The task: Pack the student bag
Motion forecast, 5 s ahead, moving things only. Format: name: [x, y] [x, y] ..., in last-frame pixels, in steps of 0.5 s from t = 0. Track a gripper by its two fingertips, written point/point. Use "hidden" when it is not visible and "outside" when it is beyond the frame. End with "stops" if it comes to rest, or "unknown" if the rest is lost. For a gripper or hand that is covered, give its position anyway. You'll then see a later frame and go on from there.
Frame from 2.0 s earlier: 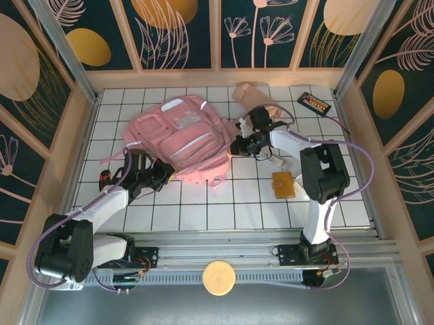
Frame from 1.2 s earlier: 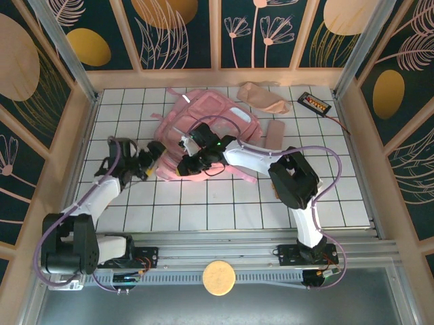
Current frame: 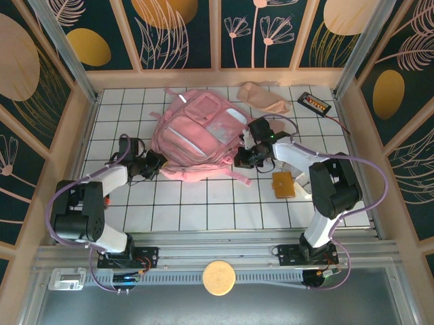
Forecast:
robot's left gripper: [165, 164]/[166, 162] [165, 163]/[166, 161] [165, 162]/[166, 161] [165, 163]/[166, 161] [164, 163]/[165, 161] [165, 164]/[166, 162] [152, 150]/[167, 135] [160, 149]/[173, 133] [162, 157]/[175, 141] [163, 158]/[176, 142] [165, 146]/[176, 129]
robot's right gripper: [235, 166]/[235, 166] [191, 174]/[201, 173] [183, 176]/[193, 174] [187, 175]/[187, 175] [222, 175]/[222, 175] [239, 165]/[240, 165] [233, 145]/[244, 142] [225, 152]/[232, 145] [225, 163]/[230, 154] [228, 157]/[228, 157] [230, 154]/[230, 154]

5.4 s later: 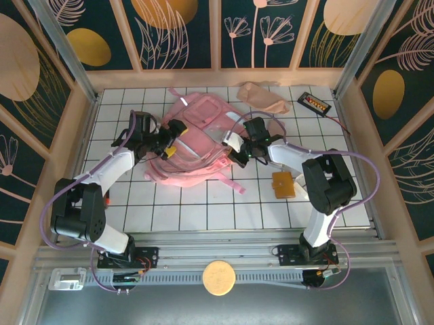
robot's left gripper: [176, 147]/[186, 130] [171, 159]/[183, 142] [173, 160]/[182, 146] [179, 147]/[179, 147] [178, 136]/[178, 136] [173, 128]/[173, 127] [171, 124]/[171, 124] [166, 110]/[166, 110] [166, 109]/[166, 109] [170, 114]/[170, 114] [170, 114]/[170, 114]
robot's right gripper: [228, 156]/[228, 156] [227, 156]/[227, 156] [226, 156]/[226, 156] [226, 156]/[226, 156] [225, 154]/[225, 154] [212, 160]/[212, 160] [210, 161]/[210, 161] [206, 148]/[206, 148] [197, 156]/[197, 156] [205, 149]/[205, 149] [205, 150]/[205, 150]

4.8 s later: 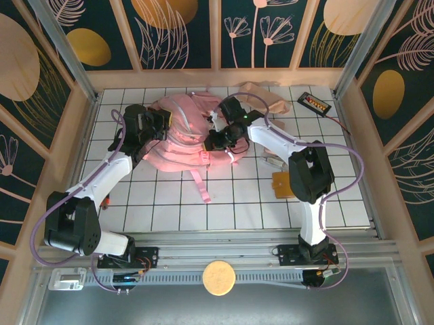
pink backpack: [195, 133] [196, 132] [197, 134] [204, 137] [207, 137] [206, 137] [206, 137] [206, 137] [206, 137] [205, 135] [185, 136]
robot's left gripper: [170, 114]/[170, 114] [171, 112]/[171, 112] [172, 116]/[172, 112] [167, 134]/[177, 115] [180, 144]/[185, 134] [178, 120]/[196, 108] [174, 122]/[189, 142] [190, 115]/[195, 137] [205, 130]/[205, 144] [205, 136]/[205, 136] [186, 132]/[186, 132]
robot's right gripper: [206, 150]/[206, 150] [193, 147]/[193, 147] [184, 149]/[184, 149] [226, 149]/[226, 149] [229, 152]/[229, 152] [229, 154]/[229, 154] [229, 155]/[229, 155] [228, 156]/[228, 156] [228, 157]/[228, 157] [228, 153]/[228, 153] [217, 128]/[217, 128]

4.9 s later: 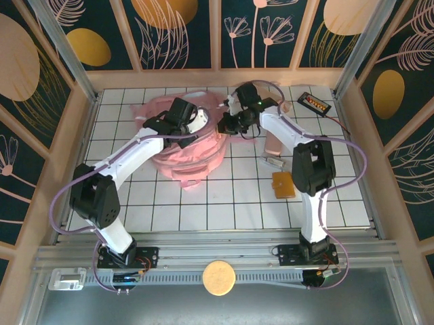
pink backpack: [184, 135] [188, 138] [192, 139] [193, 139] [197, 138] [196, 138] [194, 137] [198, 134] [207, 131] stops
robot's left gripper: [187, 131]/[187, 131] [196, 133]/[196, 133] [205, 130]/[205, 130] [209, 128]/[209, 128] [215, 118]/[215, 118] [212, 120]/[212, 120] [206, 119]/[206, 119] [199, 115]/[199, 115] [217, 105]/[217, 105] [219, 106]/[219, 106] [219, 112]/[219, 112]
robot's right gripper: [219, 132]/[219, 132] [222, 139]/[222, 139] [222, 144]/[222, 144] [210, 146]/[210, 146] [214, 145]/[214, 145] [198, 153]/[198, 153] [178, 155]/[178, 155] [163, 147]/[165, 146] [181, 175]/[189, 169] [233, 138]/[242, 143] [228, 121]/[235, 128]

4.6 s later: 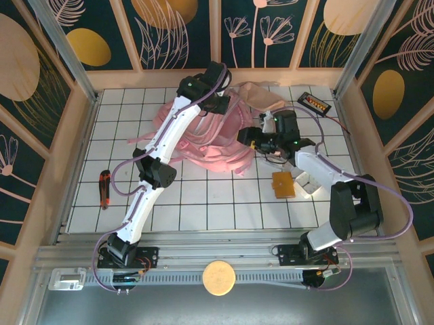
robot's left gripper: [219, 107]/[219, 107] [219, 112]/[219, 112] [204, 107]/[218, 111] [176, 127]/[199, 137] [179, 154]/[194, 149] [193, 155]/[204, 151] [195, 157]/[204, 153] [196, 153]/[204, 150] [197, 154]/[204, 152] [201, 154]/[202, 154] [195, 155]/[195, 155]
robot's right gripper: [236, 138]/[245, 143] [227, 116]/[233, 123] [227, 113]/[227, 113] [224, 108]/[224, 109] [220, 108]/[220, 108] [220, 111]/[220, 111] stops

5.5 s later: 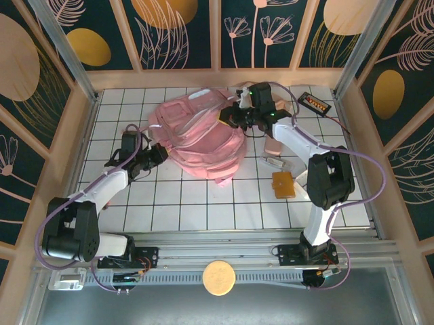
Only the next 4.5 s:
beige fabric pouch: [262, 98] [262, 98] [262, 98] [262, 98] [262, 98] [262, 98] [262, 98] [263, 99] [264, 109] [250, 124]
robot's left gripper: [165, 153]/[165, 153] [139, 135]/[162, 132] [183, 121]/[204, 135] [195, 119]/[197, 120] [196, 122]/[197, 122] [197, 120]/[199, 121] [198, 121]/[200, 122] [198, 120]/[200, 121] [196, 112]/[197, 113] [198, 113]/[200, 113]
robot's right gripper: [219, 118]/[219, 118] [213, 109]/[213, 109] [207, 107]/[207, 108] [206, 111]/[206, 111] [227, 95]/[240, 107] [274, 107]/[288, 121] [275, 99]/[286, 111] [279, 105]/[279, 105] [289, 104]/[289, 104] [263, 129]/[264, 129]

